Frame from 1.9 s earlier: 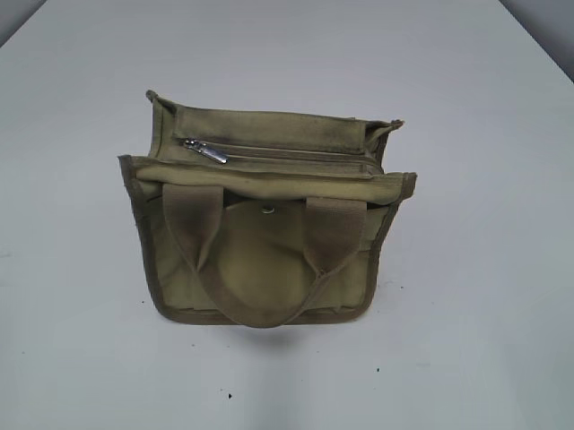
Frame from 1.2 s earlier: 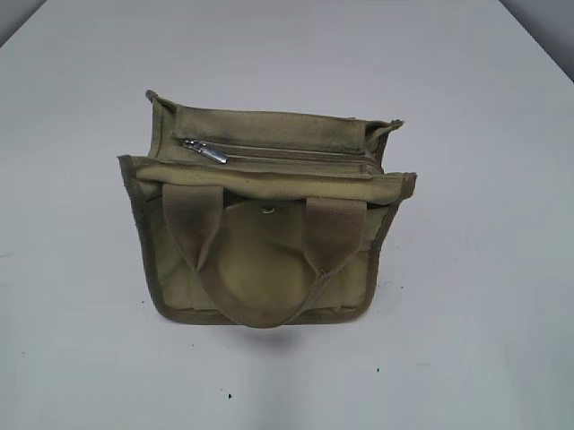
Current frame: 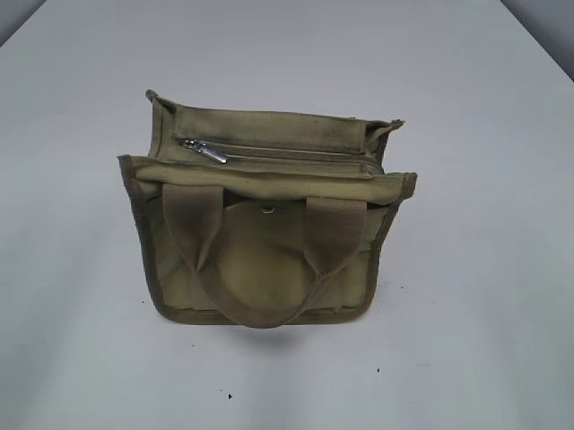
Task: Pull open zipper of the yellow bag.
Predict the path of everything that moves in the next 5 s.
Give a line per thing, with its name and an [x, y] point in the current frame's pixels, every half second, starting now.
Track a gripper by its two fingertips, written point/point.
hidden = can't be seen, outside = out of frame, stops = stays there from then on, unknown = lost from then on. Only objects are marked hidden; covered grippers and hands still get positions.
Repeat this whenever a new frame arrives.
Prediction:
silver zipper pull: [205, 150] [205, 151] [205, 151] [205, 152] [205, 153] [207, 150] [212, 137] [216, 133] [218, 130] [217, 137] [268, 146]
robot's left gripper: outside [82, 120]/[96, 95] [169, 112]/[186, 94] [183, 135]/[199, 117] [176, 132]/[194, 116] [180, 141]/[197, 124] [211, 111]/[215, 106] [218, 108]/[219, 106] [218, 109]/[219, 107] [219, 113]/[220, 111] [222, 111]/[223, 110]
robot's right gripper: outside [554, 212]/outside [394, 126]/[432, 86] [271, 111]/[302, 68] [237, 138]/[264, 92] [219, 116]/[251, 73] [217, 125]/[246, 80] [222, 126]/[241, 92] [221, 148]/[236, 119] [228, 151]/[228, 150] [291, 152]/[292, 151]

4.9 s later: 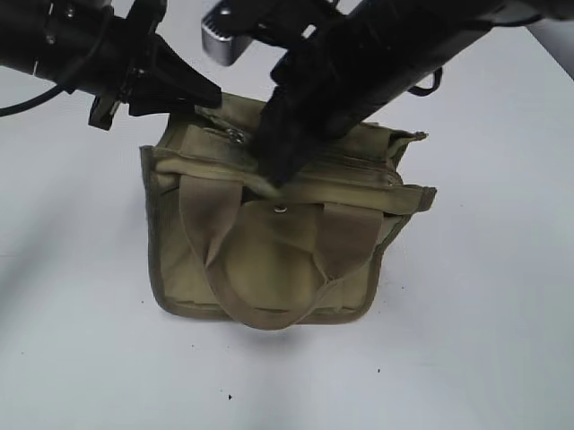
silver zipper pull: [245, 142] [339, 159] [434, 176] hidden hidden hidden hidden hidden hidden hidden hidden
robot's left gripper: [221, 112]/[222, 111] [222, 112]/[224, 110] [222, 112]/[224, 110] [181, 95]/[202, 77] outside outside stops
robot's right gripper: [258, 151]/[258, 151] [406, 174]/[406, 174] [454, 193]/[454, 193] [440, 198]/[489, 179] [528, 366]/outside outside outside outside outside outside outside

